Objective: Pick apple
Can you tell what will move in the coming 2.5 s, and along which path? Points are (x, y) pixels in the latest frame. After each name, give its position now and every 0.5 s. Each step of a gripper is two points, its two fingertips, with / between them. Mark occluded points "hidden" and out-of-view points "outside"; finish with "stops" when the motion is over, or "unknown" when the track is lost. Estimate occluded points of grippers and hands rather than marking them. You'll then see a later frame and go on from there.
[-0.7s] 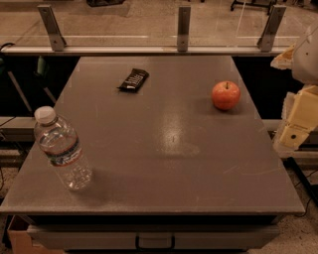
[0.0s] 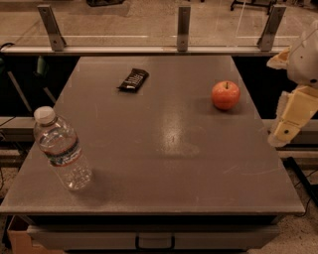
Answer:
red apple: (226, 95) (226, 95) (226, 95) (225, 94) (222, 89) (219, 84)
robot gripper: (274, 143)/(267, 64) (261, 130)/(258, 66) (250, 124)/(250, 70) (240, 118)/(241, 72) (232, 109)/(233, 72) (223, 99)/(225, 73)

